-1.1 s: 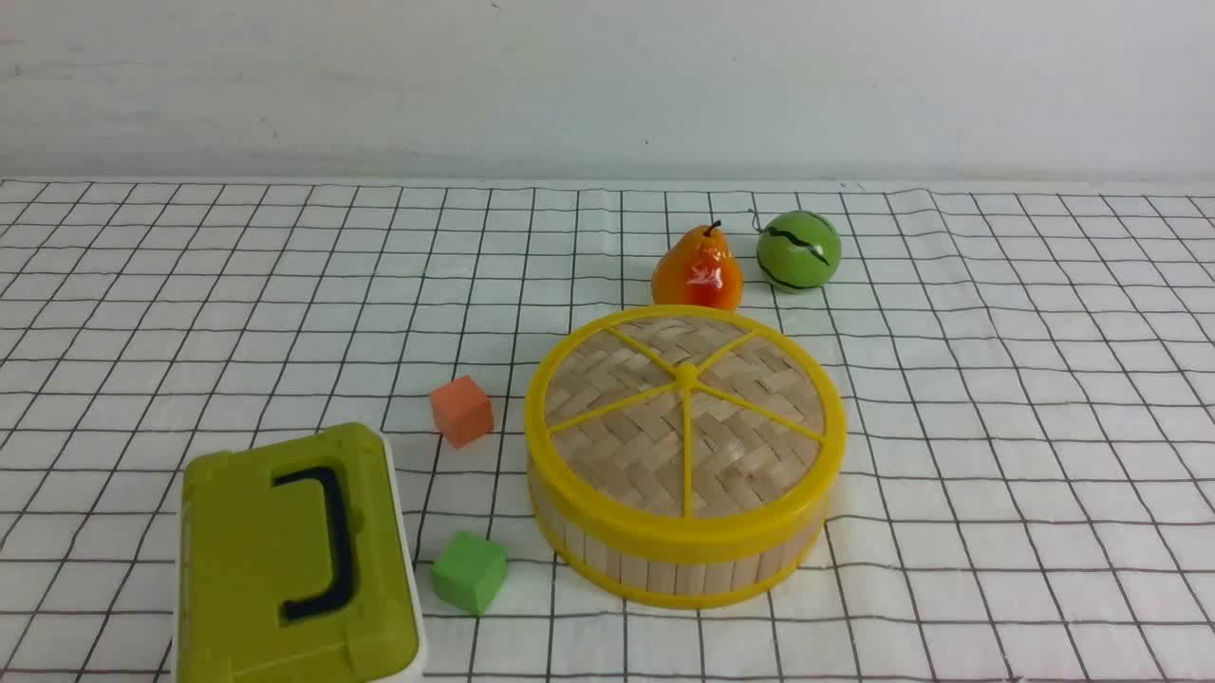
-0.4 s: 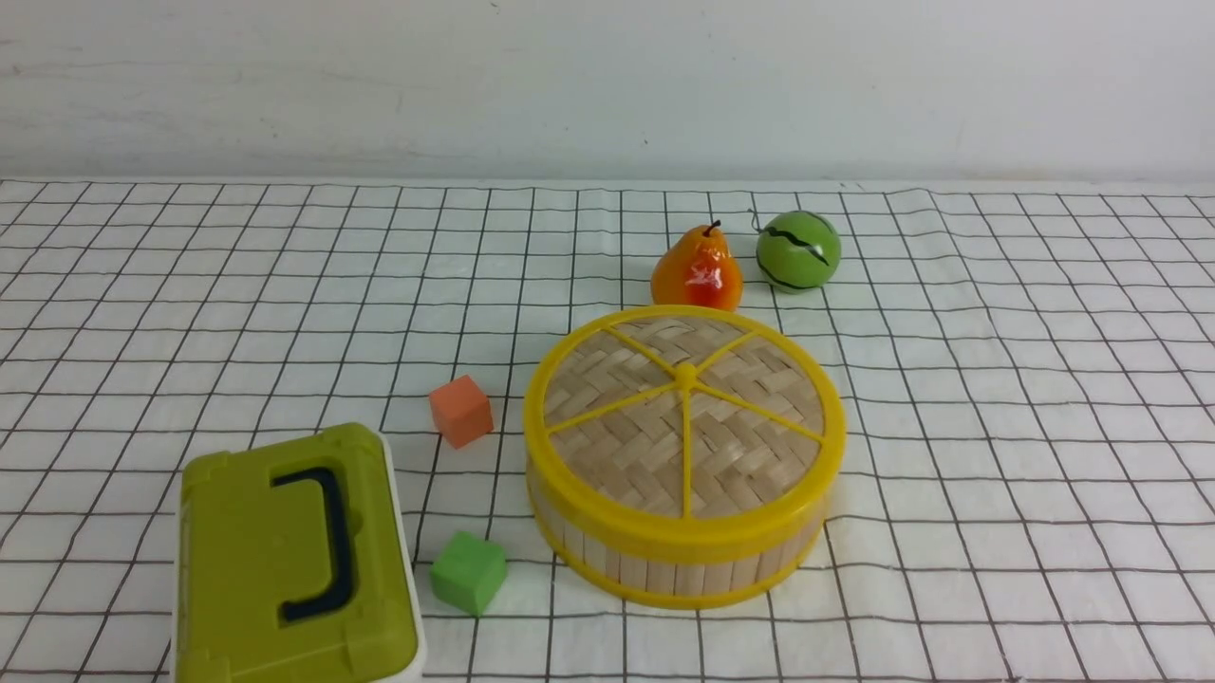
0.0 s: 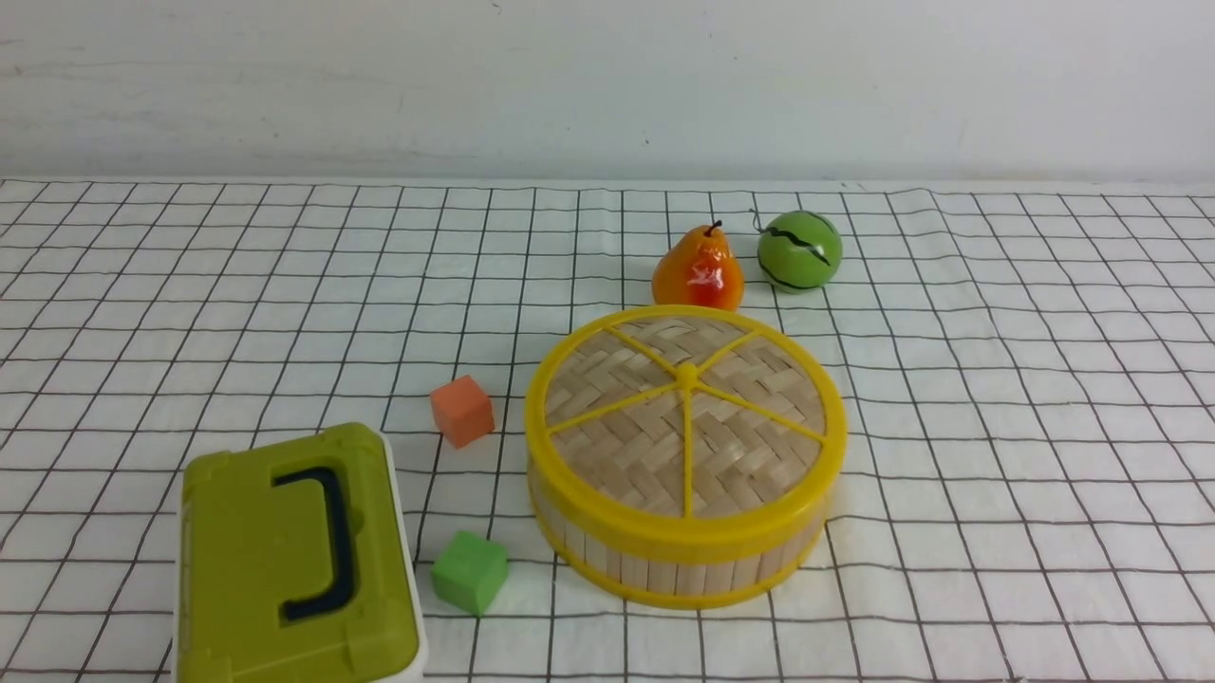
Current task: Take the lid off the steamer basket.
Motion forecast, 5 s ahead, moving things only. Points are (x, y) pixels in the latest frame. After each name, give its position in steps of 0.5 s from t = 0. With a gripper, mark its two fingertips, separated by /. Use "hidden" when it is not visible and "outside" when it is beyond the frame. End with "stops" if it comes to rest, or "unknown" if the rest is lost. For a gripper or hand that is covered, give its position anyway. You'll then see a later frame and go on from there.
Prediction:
yellow-rimmed woven steamer lid: (685, 425) (685, 425) (685, 425) (685, 425) (685, 425) (685, 425) (685, 425) (685, 425) (775, 333) (1002, 327) (1094, 402)
black robot gripper: outside outside outside outside (1075, 412)/(1092, 434) (821, 349)/(840, 362) (707, 367)/(724, 375) (683, 380)/(700, 382) (767, 284)/(785, 285) (1004, 273)/(1022, 275) (1095, 352)/(1118, 353)

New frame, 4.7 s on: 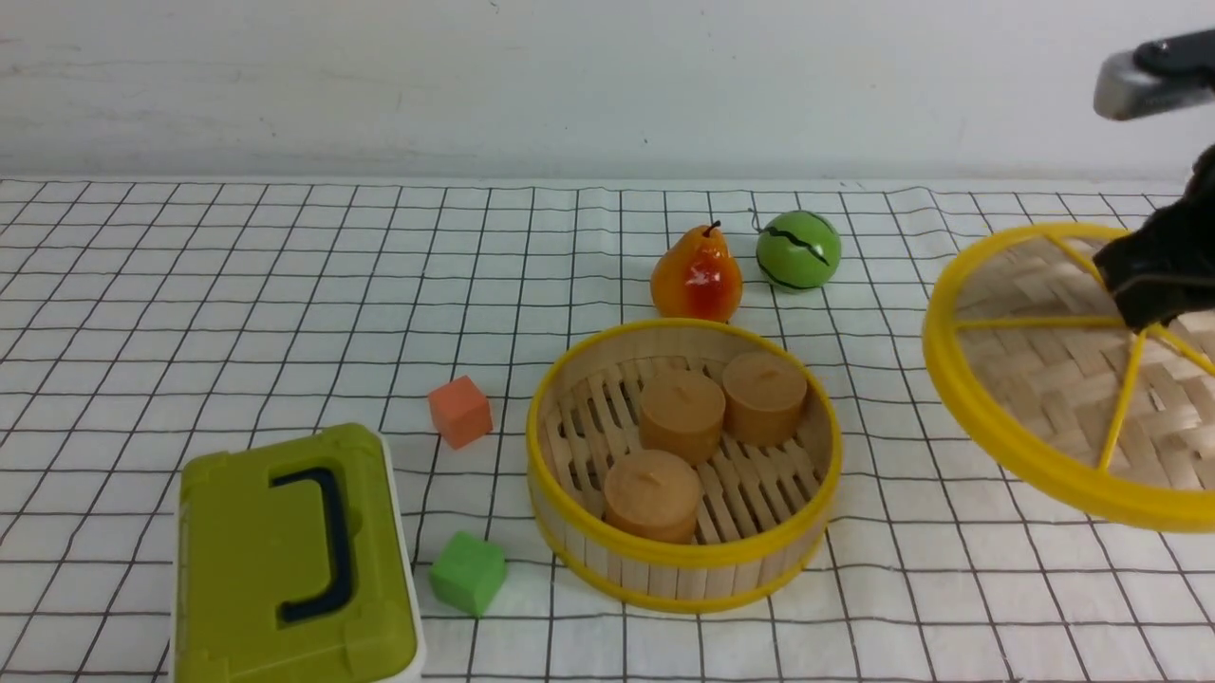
yellow-rimmed woven steamer lid: (1120, 376) (1076, 419) (1032, 462) (1023, 471) stops
black robot gripper: (1128, 324)/(1145, 326) (1073, 371)/(1101, 371) (1019, 418)/(1057, 416) outside outside outside outside outside outside outside outside

